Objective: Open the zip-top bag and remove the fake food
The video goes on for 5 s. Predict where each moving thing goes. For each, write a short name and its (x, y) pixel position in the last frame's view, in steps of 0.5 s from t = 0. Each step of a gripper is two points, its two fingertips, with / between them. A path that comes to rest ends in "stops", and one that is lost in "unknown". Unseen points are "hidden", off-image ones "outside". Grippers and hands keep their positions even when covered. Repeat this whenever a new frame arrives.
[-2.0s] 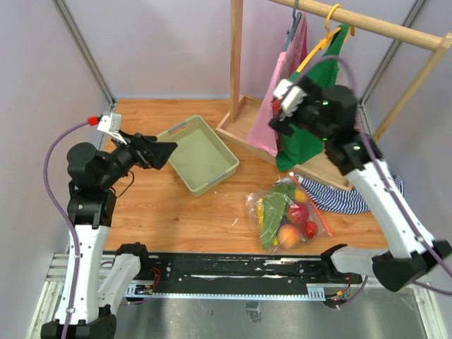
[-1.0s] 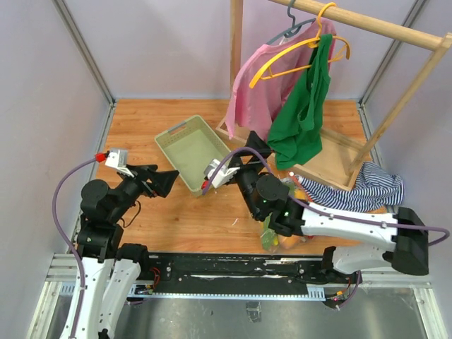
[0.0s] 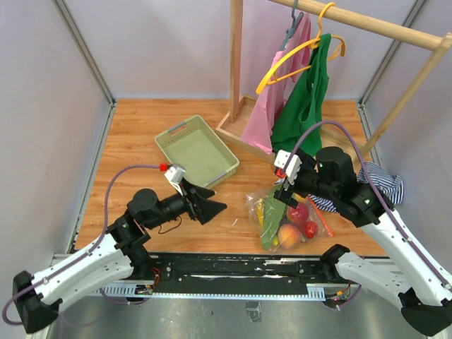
robot's left gripper: (215, 193)/(226, 204) (233, 202)/(246, 215) (234, 205)/(245, 215) (231, 206)/(241, 216) (232, 208)/(242, 218) (231, 210)/(241, 219) (226, 211)/(234, 220) (224, 207)/(232, 217) stops
robot's right gripper: (275, 191)/(287, 163) (284, 196)/(297, 170) (280, 201)/(291, 175) (281, 203)/(288, 176) (283, 205)/(291, 178) (282, 207)/(290, 180) stops

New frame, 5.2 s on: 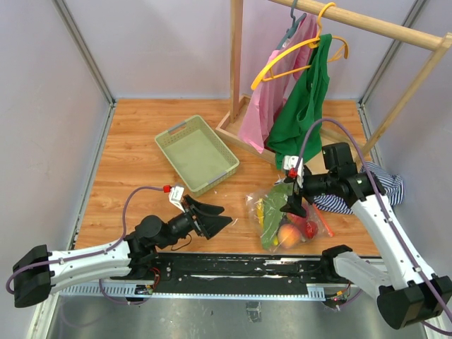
clear zip-top bag of fake food: (287, 214) (287, 214) (287, 214) (287, 214) (287, 214) (286, 213) (268, 206) (256, 206) (255, 209) stops
robot's left gripper: (224, 208)/(231, 217) (228, 206)/(239, 209) (240, 197)/(256, 195) (250, 196)/(261, 193) (248, 201)/(258, 198) (253, 195)/(253, 195) (238, 184)/(238, 184) (226, 189)/(226, 189) (205, 194)/(222, 201) (215, 192)/(229, 196) (231, 203)/(247, 206)
robot's right gripper: (280, 209)/(284, 182) (279, 207)/(284, 183) (281, 206)/(288, 182) (282, 205)/(290, 181) (282, 207)/(289, 183) (280, 209)/(286, 185) (276, 210)/(279, 185) (274, 193)/(281, 172) (270, 198)/(277, 181) (264, 197)/(273, 185) (265, 190)/(277, 184)

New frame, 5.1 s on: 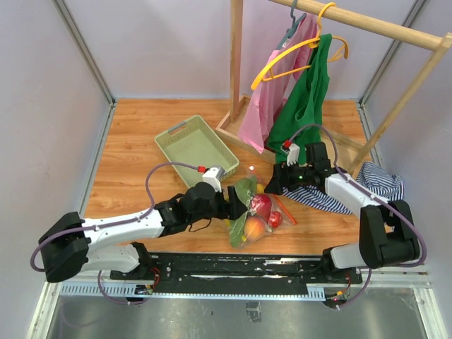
clear zip-top bag of fake food: (255, 209) (255, 210) (255, 211) (255, 211) (255, 211) (254, 211) (253, 210) (255, 208) (261, 202) (269, 196) (275, 194)
robot's left gripper: (230, 204)/(247, 207) (230, 211)/(236, 212) (228, 211)/(231, 211) (229, 211)/(231, 211) (228, 211)/(229, 211) (227, 211)/(229, 211) (226, 212)/(228, 212) (217, 208)/(225, 209) (212, 198)/(223, 202) (218, 183)/(233, 191) (226, 170)/(239, 184)
robot's right gripper: (265, 190)/(276, 185) (262, 193)/(275, 189) (260, 194)/(270, 191) (260, 194)/(269, 191) (264, 190)/(275, 186) (266, 194)/(271, 194) (265, 193)/(265, 193) (266, 189)/(266, 189) (272, 181)/(273, 181) (278, 171)/(278, 170) (279, 170)/(279, 170)

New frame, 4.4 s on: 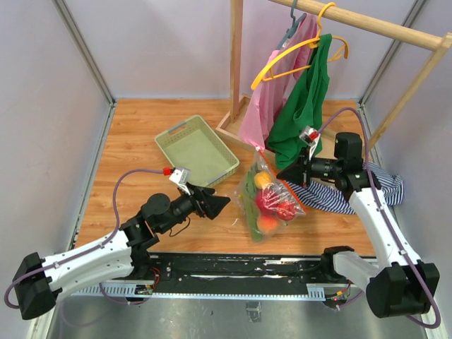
clear zip-top bag of fake food: (268, 197) (274, 195) (272, 204) (263, 223) (257, 236) (259, 228) (262, 224) (269, 205) (272, 193) (272, 194) (263, 191)
robot's left gripper: (215, 189)/(229, 197) (222, 172)/(237, 183) (228, 175)/(240, 193) (246, 182)/(249, 186) (225, 189)/(235, 197) (216, 225)/(227, 227) (230, 227)/(230, 227) (243, 199)/(243, 199) (256, 179)/(256, 179) (251, 181)/(249, 177) (214, 181)/(225, 195)
robot's right gripper: (277, 175)/(278, 175) (279, 171)/(279, 170) (279, 172)/(279, 171) (268, 214)/(263, 191) (272, 236)/(264, 213) (272, 224)/(268, 207) (273, 221)/(268, 199) (271, 215)/(266, 186) (278, 197)/(280, 172) (280, 180)/(281, 179) (270, 179)/(270, 178)

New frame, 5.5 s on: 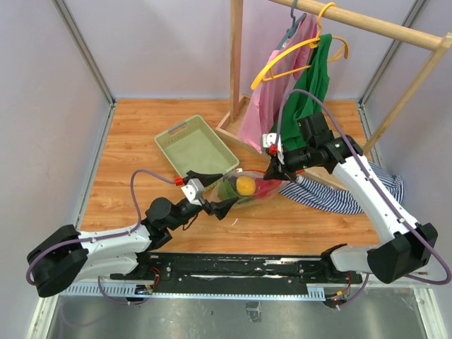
robot's left gripper: (223, 175)/(239, 196) (235, 173)/(244, 188) (243, 186)/(243, 186) (247, 182)/(247, 182) (249, 181)/(249, 181) (250, 181)/(250, 181) (250, 181)/(250, 181) (245, 181)/(245, 181) (244, 180)/(244, 180) (240, 177)/(240, 177) (236, 176)/(236, 176)
robot's right gripper: (264, 178)/(264, 177) (263, 184)/(263, 183) (259, 183)/(256, 171) (244, 185)/(240, 172) (244, 182)/(241, 170) (244, 178)/(242, 170) (243, 175)/(242, 172) (244, 176)/(244, 173) (248, 177)/(247, 174) (254, 175)/(254, 172) (259, 174)/(258, 171)

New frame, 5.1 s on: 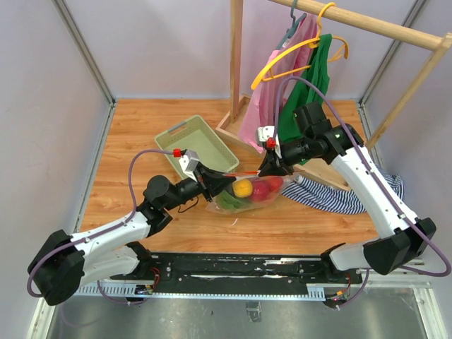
clear zip-top bag of fake food: (249, 191) (251, 192) (251, 191) (251, 190) (250, 189) (251, 189) (253, 192) (259, 196) (262, 199) (256, 217) (251, 231)
robot's left gripper: (235, 176)/(235, 176) (230, 175)/(230, 175) (228, 175)/(228, 175) (227, 176)/(227, 176) (225, 176)/(225, 176) (224, 177)/(224, 177) (229, 184)/(229, 184) (232, 188)/(232, 188) (233, 189)/(234, 190) (230, 193)/(231, 194) (222, 193)/(225, 196)
robot's right gripper: (259, 174)/(259, 171) (269, 170)/(269, 167) (277, 167)/(277, 164) (285, 164)/(286, 162) (290, 165)/(290, 162) (295, 165)/(296, 162) (276, 179)/(275, 158) (261, 187)/(259, 178) (249, 196)/(248, 195) (247, 198)/(245, 194) (267, 242)/(249, 220)

